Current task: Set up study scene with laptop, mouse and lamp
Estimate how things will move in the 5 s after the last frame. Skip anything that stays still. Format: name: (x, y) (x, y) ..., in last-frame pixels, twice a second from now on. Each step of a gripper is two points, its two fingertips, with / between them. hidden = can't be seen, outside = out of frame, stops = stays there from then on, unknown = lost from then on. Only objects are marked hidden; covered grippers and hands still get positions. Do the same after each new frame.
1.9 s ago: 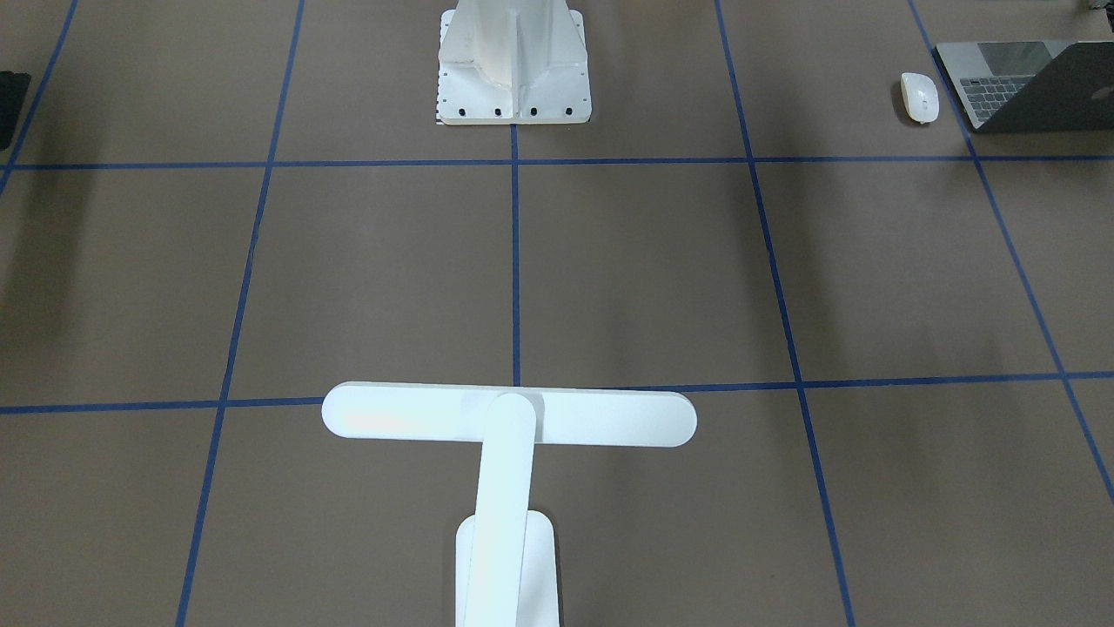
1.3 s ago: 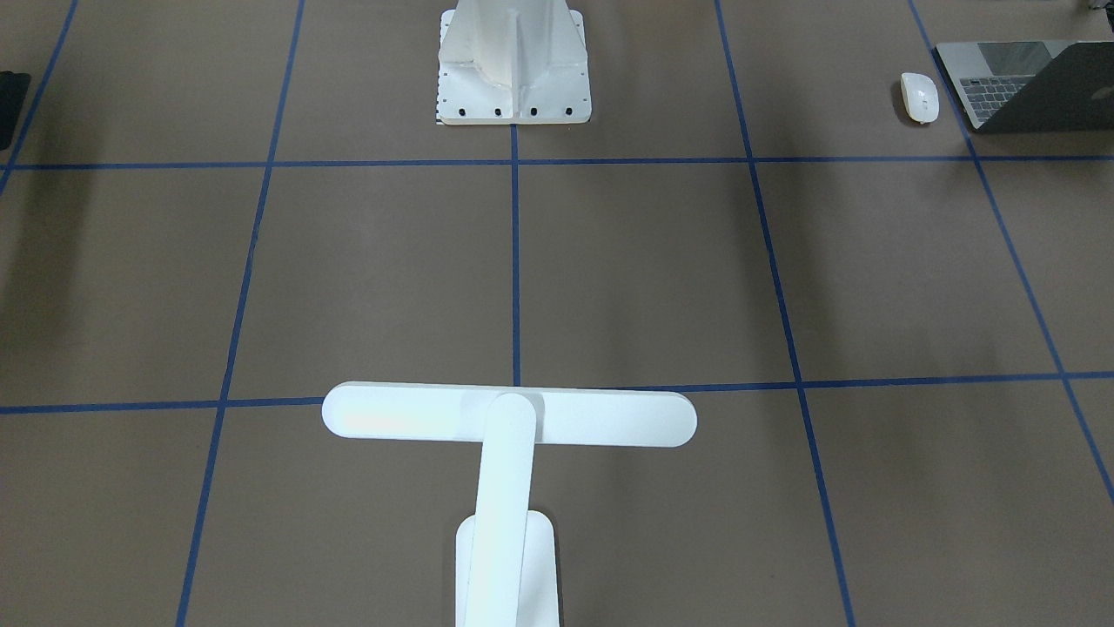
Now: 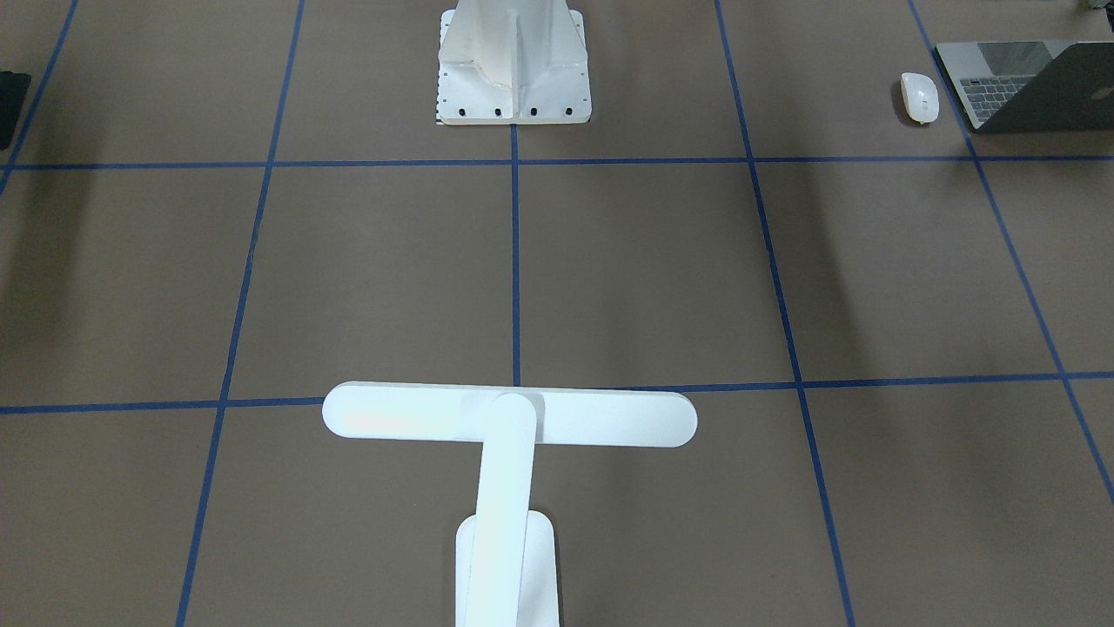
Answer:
gray laptop: (1034, 85) (1034, 85) (1034, 85) (1034, 85) (1034, 85) (1048, 96) (1068, 112) (1075, 149) (1078, 191) (1002, 227) (881, 261)
robot's left gripper: outside outside outside outside outside outside outside outside outside outside (1027, 233)/(1028, 237)

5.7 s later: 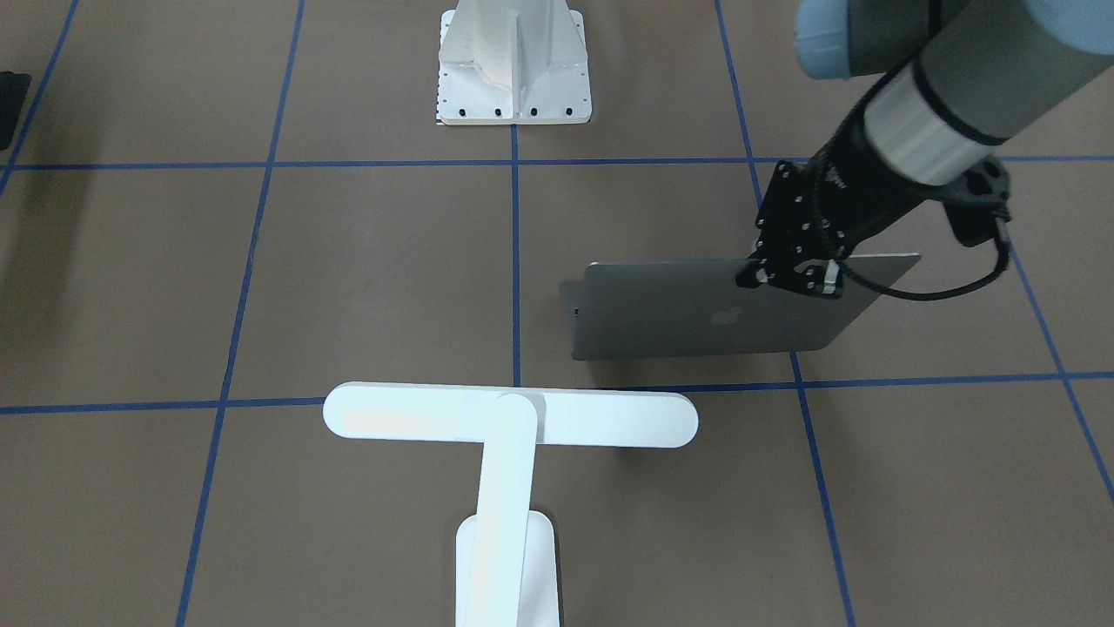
gray laptop: (721, 307) (659, 332) (650, 338) (644, 341) stops
robot's left gripper: (754, 275)/(755, 279) (674, 327)/(674, 331) (662, 369)/(663, 372) (657, 376)/(657, 380) (655, 360)/(658, 394) (676, 311)/(680, 385) (813, 245)/(804, 299) (1009, 232)/(975, 259) outside/(1088, 234) outside outside

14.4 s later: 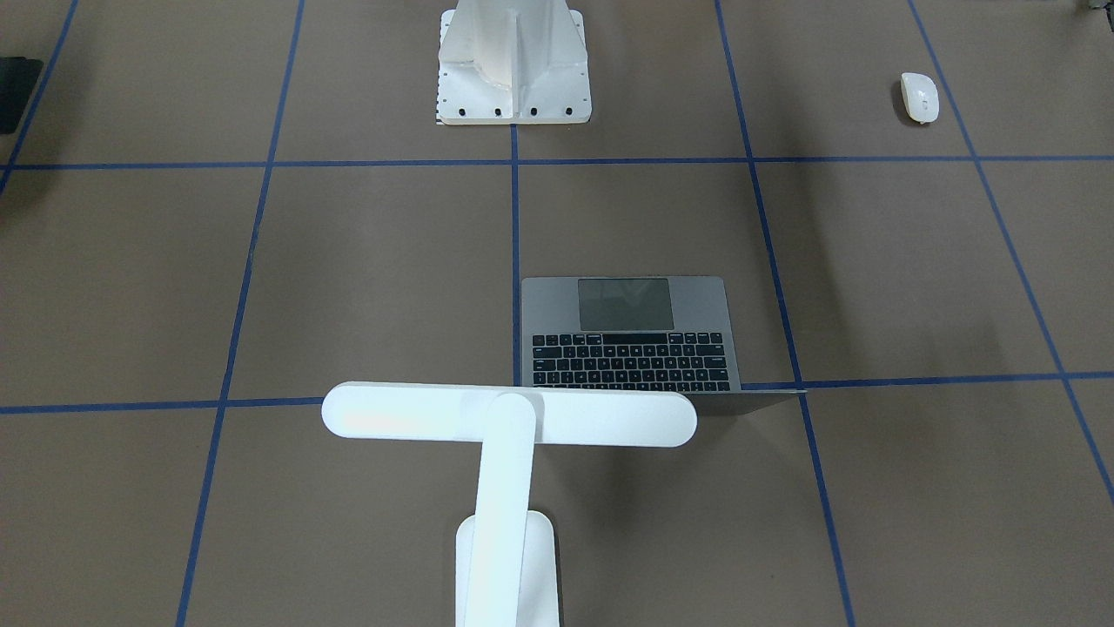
black mouse pad: (10, 94) (15, 100) (20, 106) (26, 114) (62, 178) (120, 225) (208, 248) (296, 270) (366, 286) (408, 296) (418, 316)
robot's right gripper: outside outside outside outside (11, 164)/(11, 164) (65, 222)/(65, 221) (140, 248)/(139, 247) (272, 257)/(271, 257) (362, 240)/(362, 240) (407, 280)/(407, 279) (414, 343)/(414, 342)

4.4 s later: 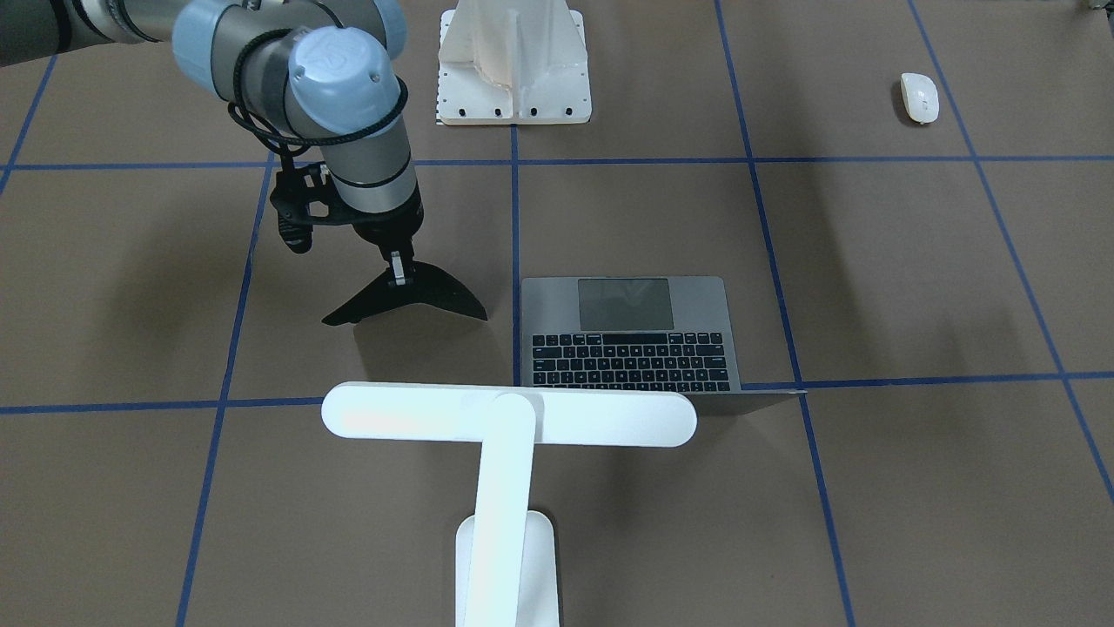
black mouse pad: (407, 294) (417, 314) (426, 334) (435, 354) stops
robot's left gripper: outside outside outside outside outside outside outside outside/(1083, 179) (1039, 174)/(986, 165) (1010, 122)/(959, 114) (988, 102)/(939, 95)
robot's right gripper: (405, 273)/(405, 272) (413, 337)/(413, 336) (427, 368)/(427, 368) (436, 379)/(436, 379) (448, 396)/(446, 355) (415, 383)/(393, 327) (303, 333)/(254, 294) (150, 286)/(75, 267) outside outside outside

